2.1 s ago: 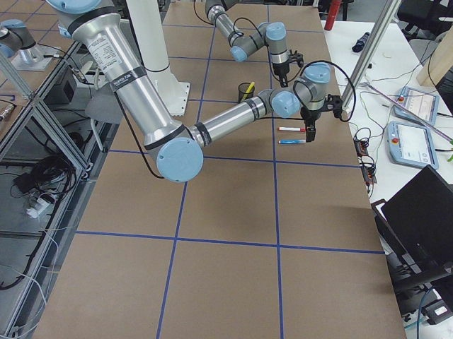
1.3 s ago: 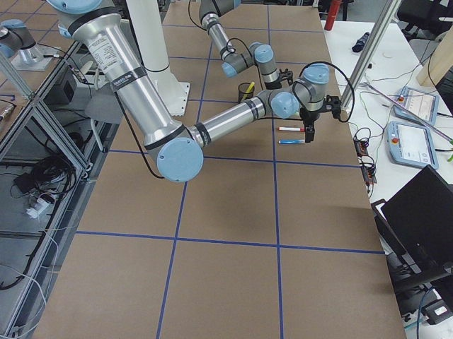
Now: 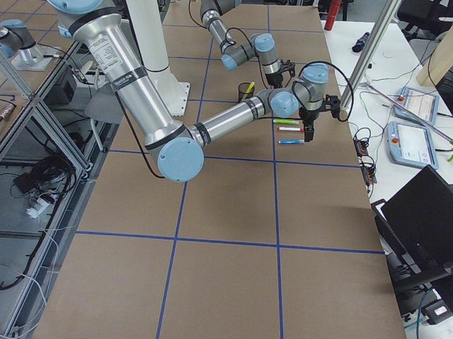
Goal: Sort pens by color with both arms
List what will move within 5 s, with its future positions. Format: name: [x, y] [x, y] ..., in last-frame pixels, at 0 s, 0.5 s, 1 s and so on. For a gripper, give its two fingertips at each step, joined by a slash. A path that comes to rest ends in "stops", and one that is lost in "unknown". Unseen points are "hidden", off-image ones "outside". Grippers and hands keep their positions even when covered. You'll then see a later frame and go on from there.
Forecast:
robot's left gripper: [282, 97]/[281, 107] [281, 76]/[281, 85] [278, 53]/[276, 61] [277, 44]/[274, 52] [277, 38]/[274, 44] [276, 34]/[273, 41] [275, 34]/[272, 40] [276, 33]/[272, 40] [277, 30]/[273, 36] [277, 26]/[273, 31] [277, 26]/[273, 31]
robot's right gripper: [305, 124]/[307, 141] [305, 121]/[308, 137] [303, 105]/[307, 121] [293, 93]/[298, 107] [282, 74]/[287, 86] [275, 64]/[280, 75] [272, 62]/[277, 72] [270, 61]/[274, 70] [266, 63]/[271, 72] [260, 67]/[266, 75] [256, 74]/[262, 80]

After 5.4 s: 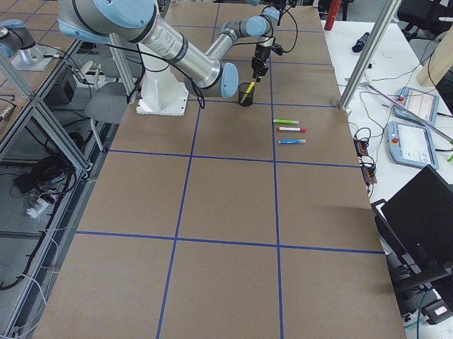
yellow highlighter pen: [247, 93] [247, 93] [247, 91] [249, 87] [250, 82] [259, 74] [271, 74] [285, 78] [296, 83] [297, 92] [292, 102]
robot's right gripper: [254, 78]/[258, 82] [251, 82]/[254, 84] [251, 84]/[254, 86] [252, 84]/[253, 85] [254, 74]/[255, 75] [264, 64]/[265, 65] [277, 59]/[278, 60] [290, 65]/[291, 67] [298, 71]/[298, 73] [298, 81]/[298, 83] [293, 92]/[292, 94]

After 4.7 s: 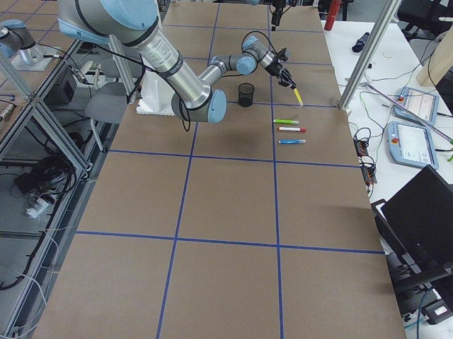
yellow highlighter pen: [298, 97] [287, 107] stops
robot's left gripper: [276, 26]/[272, 31] [276, 27]/[272, 31] [276, 26]/[272, 31] [276, 26]/[272, 31] [276, 25]/[273, 30] [282, 16]/[278, 22] outside/[283, 5] outside outside outside outside
robot's right gripper: [295, 87]/[295, 88] [291, 93]/[291, 95] [291, 89]/[289, 96] [294, 83]/[291, 93] [299, 83]/[298, 94] [304, 92]/[306, 104] [306, 120]/[313, 135] [299, 163]/[310, 182] [278, 203]/[287, 227] [269, 213]/[277, 238] [269, 213]/[276, 238]

